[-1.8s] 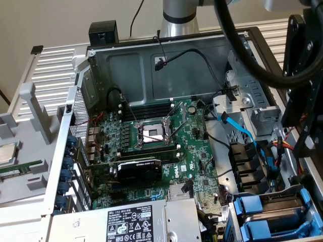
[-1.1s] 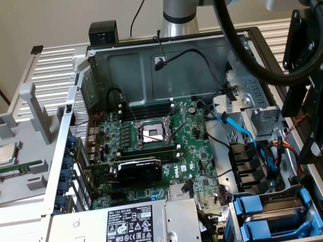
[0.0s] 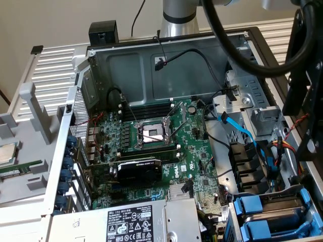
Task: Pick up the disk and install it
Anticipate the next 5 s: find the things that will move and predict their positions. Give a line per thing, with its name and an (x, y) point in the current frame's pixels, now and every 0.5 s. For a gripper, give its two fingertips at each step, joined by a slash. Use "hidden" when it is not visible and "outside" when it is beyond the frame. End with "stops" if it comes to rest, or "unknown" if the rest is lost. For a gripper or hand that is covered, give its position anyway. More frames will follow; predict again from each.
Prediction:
black two-finger gripper: (289, 115)/(301, 160) (290, 115)/(301, 159) (290, 116)/(300, 160) (290, 118)/(300, 161) (288, 120)/(297, 163) (287, 123)/(295, 165) (285, 126)/(292, 167) (284, 128)/(289, 169) (282, 132)/(286, 173) (282, 132)/(285, 172) (280, 132)/(283, 172)

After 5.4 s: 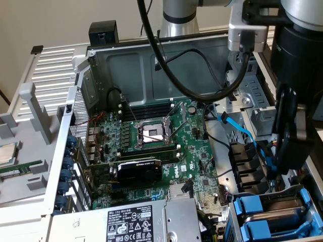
black two-finger gripper: (278, 134)/(282, 173) (277, 135)/(280, 175) (277, 136)/(280, 175) (277, 136)/(279, 175) (277, 136)/(279, 175) (277, 136)/(279, 175) (278, 136)/(279, 175) (277, 138)/(278, 173) (276, 139)/(278, 170) (276, 141)/(278, 168) (275, 143)/(278, 165)

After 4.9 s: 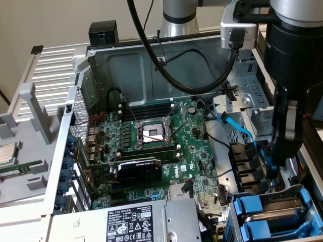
black two-finger gripper: (275, 142)/(278, 166) (273, 144)/(276, 164) (270, 146)/(273, 162) (270, 147)/(273, 162) (271, 148)/(274, 162) (272, 149)/(274, 162) (272, 149)/(275, 163) (273, 150)/(275, 163) (274, 151)/(276, 164) (275, 151)/(277, 165) (275, 148)/(278, 167)

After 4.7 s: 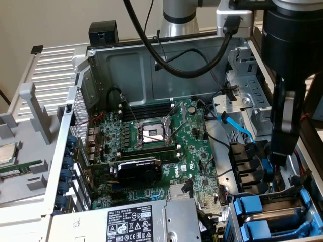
black two-finger gripper: (275, 152)/(278, 165) (275, 146)/(278, 168) (276, 141)/(279, 164) (279, 134)/(282, 157) (286, 131)/(289, 156) (291, 134)/(294, 160) stops

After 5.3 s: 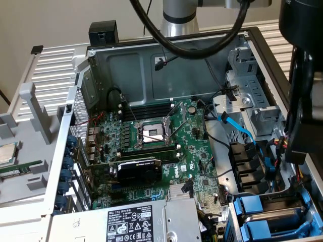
black two-finger gripper: (290, 135)/(293, 163) (286, 137)/(290, 167) (281, 136)/(286, 169) (279, 137)/(284, 169) (277, 138)/(284, 171) (276, 141)/(284, 175) (275, 147)/(285, 183) (277, 151)/(288, 184) (281, 153)/(292, 184) (282, 154)/(296, 185) (282, 154)/(298, 189)

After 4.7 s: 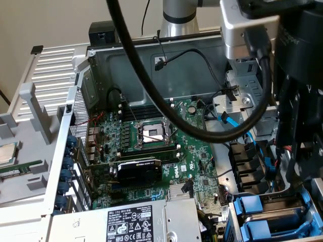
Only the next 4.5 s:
black two-finger gripper: (282, 154)/(298, 186) (282, 154)/(298, 191) (283, 157)/(297, 195) (284, 163)/(296, 200) (284, 168)/(295, 203) (285, 173)/(295, 205) (285, 176)/(293, 206) (285, 178)/(292, 205) stops

